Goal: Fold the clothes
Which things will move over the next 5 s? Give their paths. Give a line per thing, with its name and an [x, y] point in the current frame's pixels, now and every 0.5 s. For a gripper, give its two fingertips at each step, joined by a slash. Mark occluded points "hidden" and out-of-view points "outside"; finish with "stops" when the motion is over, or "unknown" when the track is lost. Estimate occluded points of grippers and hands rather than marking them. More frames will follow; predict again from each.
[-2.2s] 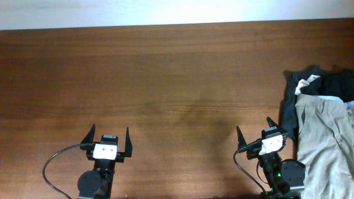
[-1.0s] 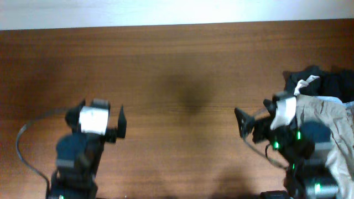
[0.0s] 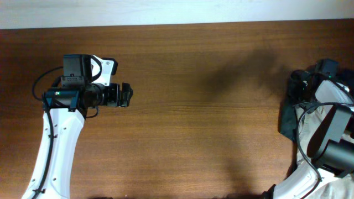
khaki shorts: [327, 146] [330, 133] [234, 128] [212, 124] [183, 114] [146, 104] [156, 95] stops
robot's left gripper: [104, 90]/[131, 93] [104, 91]/[131, 93] [58, 77]/[91, 74] [165, 79]/[174, 84] [86, 85]/[86, 85] [46, 71]/[69, 66] [61, 96]/[84, 89] [81, 153]/[104, 138] [97, 156]/[97, 156] [97, 156]/[97, 156] [93, 166]/[102, 154]
robot's right gripper: [291, 95]/[303, 105] [315, 84]/[315, 84] [129, 102]/[146, 88] [244, 58]/[273, 58] [229, 60]/[256, 60] [210, 111]/[224, 111] [241, 82]/[252, 84] [249, 104]/[270, 110] [241, 124]/[260, 135] [228, 140]/[229, 140] [228, 131]/[228, 131]

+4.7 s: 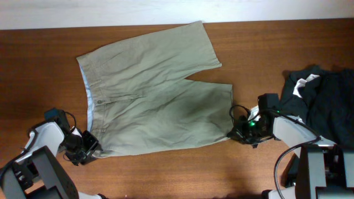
khaki shorts: [157, 95] [156, 95] [158, 93] [156, 91] [153, 91] [155, 93] [169, 102] [175, 99] [177, 97] stops
robot's left gripper: [95, 160]/[102, 151] [99, 159]/[99, 159] [86, 145]/[86, 145] [75, 106]/[75, 106] [64, 95]/[75, 86] [82, 129]/[95, 119] [88, 118]/[101, 111] [90, 96]/[104, 93] [98, 93]/[110, 92] [94, 79]/[102, 78] [107, 86]/[108, 85]
robot's right gripper: [228, 135]/[229, 135] [228, 129]/[228, 129] [242, 112]/[242, 112] [218, 52]/[218, 52] [208, 39]/[220, 47] [216, 90]/[228, 93] [240, 85]/[257, 89] [229, 61]/[229, 61] [234, 58]/[234, 58] stops

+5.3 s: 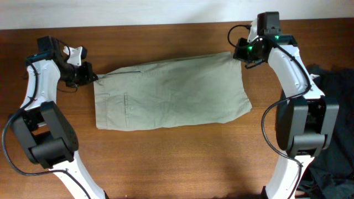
khaki shorts: [173, 93] [175, 89] [175, 91] [173, 93] [173, 94] [172, 94] [171, 94] [168, 94] [164, 95] stops
robot's left gripper: [97, 78]/[97, 77] [93, 91]/[101, 87] [111, 111]/[111, 111] [101, 84]/[103, 84] [138, 103]/[138, 103] [117, 106]/[117, 106] [124, 79]/[126, 80] [114, 92]/[114, 92] [83, 92]/[100, 87] [81, 105]/[100, 96] [100, 98]/[105, 95]
robot's right gripper: [236, 53]/[236, 53] [246, 80]/[263, 87] [249, 109]/[249, 109] [235, 94]/[237, 94] [189, 91]/[189, 91] [244, 75]/[245, 76] [200, 90]/[201, 90] [235, 111]/[235, 111] [214, 100]/[216, 100] [193, 109]/[193, 109] [193, 109]/[193, 109]

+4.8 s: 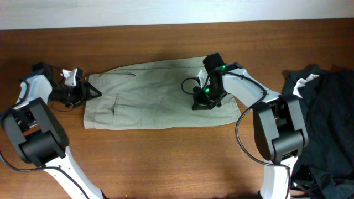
khaki shorts: [164, 95] [166, 99] [139, 102] [164, 110] [174, 114] [176, 115] stops
robot's left gripper: [93, 100]/[102, 94] [102, 107]/[102, 107] [107, 69]/[108, 68] [162, 87]/[163, 87] [182, 93]/[182, 93] [181, 90]/[181, 90] [184, 91]/[184, 91] [196, 101]/[213, 104] [147, 93]/[159, 93] [150, 124]/[150, 124] [128, 93]/[147, 93]
robot's right gripper: [193, 109]/[193, 109] [194, 112]/[194, 112] [199, 101]/[199, 101] [216, 109]/[216, 109] [217, 108]/[217, 108] [216, 93]/[216, 93] [219, 100]/[220, 100] [219, 100]/[220, 100] [219, 105]/[224, 106] [212, 143]/[213, 142] [209, 119]/[213, 119]

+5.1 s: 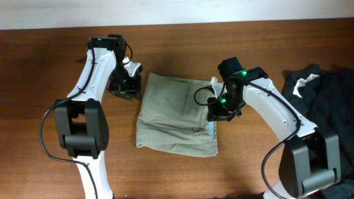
khaki shorts: [178, 115] [179, 103] [180, 93] [180, 93] [180, 93] [184, 89] [115, 79] [72, 84] [65, 85] stops
robot's left gripper: [134, 99]/[141, 99] [150, 134]/[150, 134] [142, 82]/[148, 83] [140, 123]/[140, 123] [150, 125]/[165, 111] [170, 109]/[176, 100] [110, 92]/[110, 92] [64, 108]/[63, 104] [62, 108]/[57, 92] [66, 96]/[105, 102] [56, 101]/[98, 110]
robot's right gripper: [207, 120]/[212, 119] [206, 99]/[210, 99] [206, 92]/[211, 93] [207, 95]/[213, 95] [210, 99]/[215, 99] [211, 101]/[216, 102] [216, 94]/[220, 94] [217, 93]/[221, 93] [216, 94]/[220, 94] [226, 78]/[233, 77] [252, 106]/[287, 95]

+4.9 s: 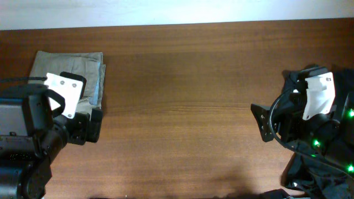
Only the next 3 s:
robot's left gripper: [56, 101]/[98, 110] [56, 102]/[98, 111] [56, 102]/[98, 111] [62, 83]/[103, 89] [85, 124]/[118, 126] [89, 125]/[120, 128] [89, 125]/[120, 128]
robot's right gripper: [252, 106]/[288, 95] [247, 123]/[277, 118] [243, 126]/[270, 122] stops

